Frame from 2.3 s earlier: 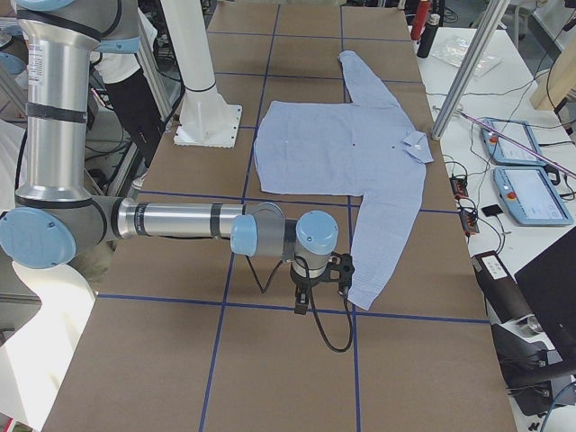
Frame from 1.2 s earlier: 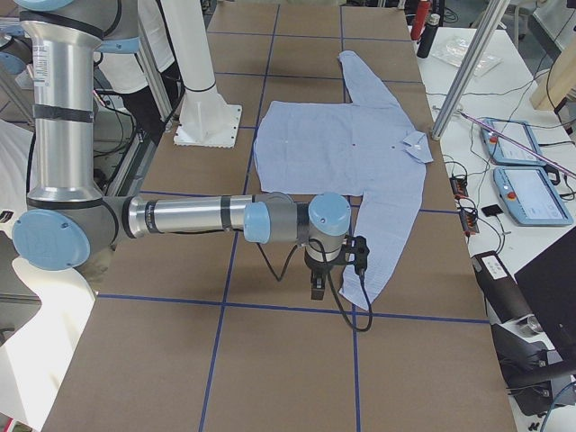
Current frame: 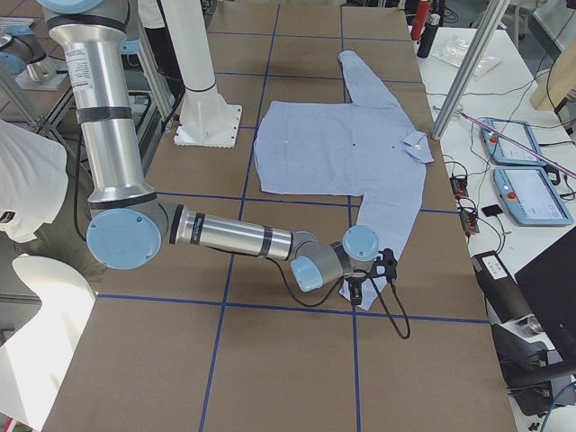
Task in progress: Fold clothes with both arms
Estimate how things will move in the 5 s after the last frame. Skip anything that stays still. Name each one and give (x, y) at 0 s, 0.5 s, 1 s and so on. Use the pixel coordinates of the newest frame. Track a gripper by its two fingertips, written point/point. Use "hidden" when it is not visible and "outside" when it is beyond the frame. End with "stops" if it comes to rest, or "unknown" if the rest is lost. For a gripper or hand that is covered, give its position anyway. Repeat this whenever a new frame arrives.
robot's right gripper: (351, 269)/(353, 297) (346, 273)/(348, 299) (343, 277)/(343, 300) (345, 277)/(345, 297) (348, 277)/(346, 296) (349, 278)/(348, 297) (350, 282)/(349, 298) (348, 285)/(347, 301) (347, 287)/(345, 302) stops

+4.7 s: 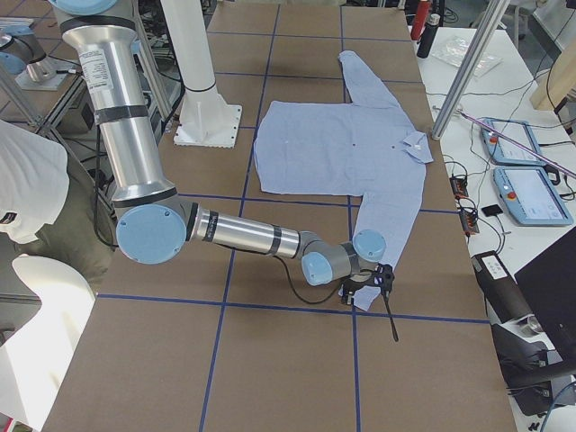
light blue long-sleeved shirt: (352, 162) (351, 159) (350, 156) (348, 151) (347, 148) (345, 145) (344, 143) stops
robot's right gripper: (346, 287)/(344, 301) (346, 289)/(346, 290) (363, 254)/(363, 255) (370, 199)/(370, 200) (361, 155)/(361, 156) (365, 131)/(365, 131) (369, 121)/(369, 121) (368, 113)/(368, 113) (363, 110)/(363, 110) (356, 98)/(359, 102) (353, 90)/(360, 102)

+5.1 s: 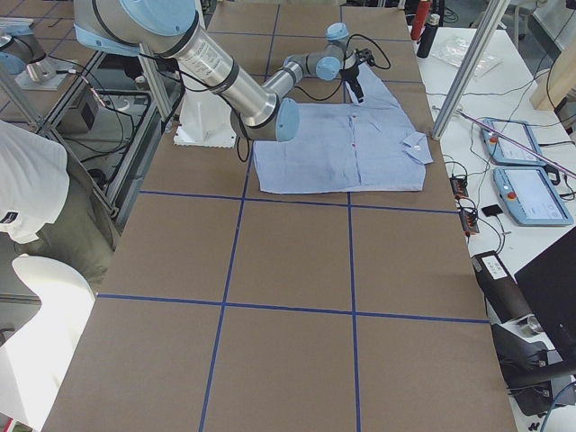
robot's left gripper: outside (336, 5)/(338, 12) (338, 33)/(343, 39) (343, 46)/(348, 52) (345, 50)/(347, 54) (346, 52)/(347, 53) (347, 52)/(347, 52) (358, 46)/(358, 46) (367, 58)/(367, 58) (373, 87)/(373, 87) (378, 89)/(378, 89)
robot's right gripper: (353, 90)/(360, 102) (356, 103)/(361, 117) (360, 122)/(366, 137) (360, 126)/(368, 142) (360, 125)/(367, 141) (360, 125)/(367, 141) (360, 126)/(368, 142) (356, 136)/(363, 153) (353, 150)/(362, 167) (354, 155)/(363, 174) (355, 156)/(364, 176)

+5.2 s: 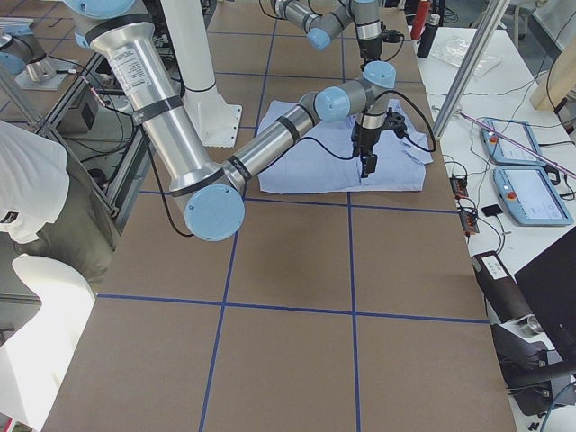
robot's left gripper: (375, 92)/(376, 92) (367, 101)/(367, 101) (350, 126)/(350, 126) (335, 138)/(336, 138) (330, 132)/(336, 132) (328, 101)/(335, 104) (320, 66)/(325, 70) (317, 58)/(321, 63) stops
robot's right gripper: (355, 157)/(364, 177) (355, 158)/(364, 177) (355, 159)/(364, 178) (352, 154)/(359, 174) (349, 151)/(356, 172) (329, 149)/(332, 170) (301, 161)/(300, 181) (276, 169)/(272, 187) (266, 173)/(262, 191) (263, 179)/(259, 196) (261, 182)/(257, 195)

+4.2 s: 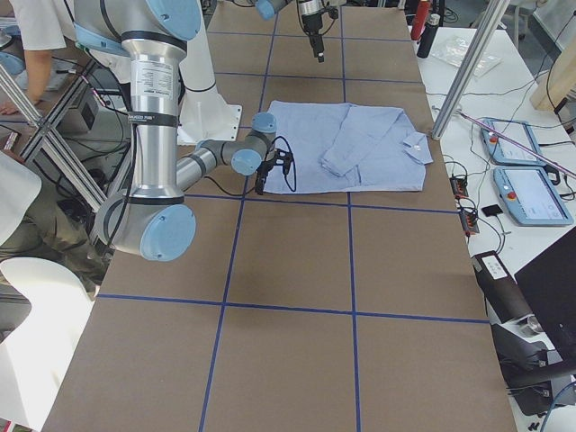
robot's left gripper: (317, 58)/(321, 63) (317, 57)/(321, 61) (317, 53)/(321, 57) (319, 49)/(323, 52) (318, 46)/(322, 50) (318, 47)/(323, 51) (300, 62)/(305, 69) (279, 86)/(284, 95) (282, 96)/(285, 103) (281, 97)/(285, 104) (278, 98)/(280, 105)
robot's right gripper: (265, 177)/(260, 194) (262, 180)/(258, 196) (259, 184)/(256, 195) (259, 188)/(257, 196) (259, 190)/(259, 191) (266, 182)/(266, 182) (272, 171)/(272, 171) (275, 165)/(275, 165) stops

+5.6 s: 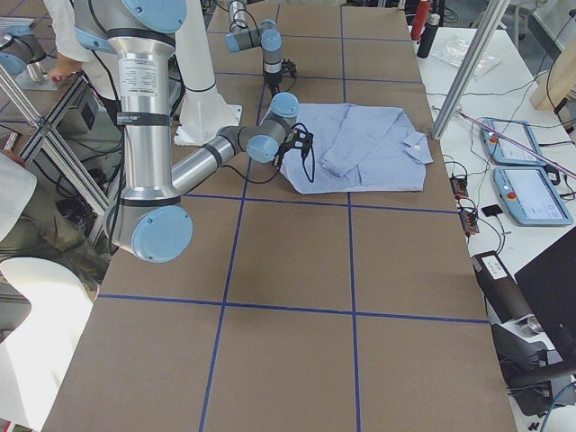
light blue long-sleeved shirt: (342, 148) (342, 148) (342, 148) (342, 147) (342, 147) (331, 141) (319, 134) (307, 128) (311, 129) (317, 130) (320, 131)
robot's left gripper: (274, 100)/(276, 107) (274, 101)/(276, 106) (274, 102)/(276, 105) (275, 103)/(275, 103) (275, 98)/(275, 98) (271, 87)/(271, 88) (258, 77)/(258, 77) (237, 68)/(237, 68) (244, 69)/(244, 69) (268, 64)/(268, 64) (286, 63)/(286, 63)
robot's right gripper: (278, 163)/(278, 163) (280, 164)/(280, 164) (281, 165)/(281, 165) (281, 165)/(281, 165) (281, 165)/(281, 165) (280, 162)/(280, 162) (263, 150)/(263, 150) (234, 137)/(234, 137) (245, 135)/(245, 135) (276, 138)/(276, 138) (305, 142)/(305, 142)

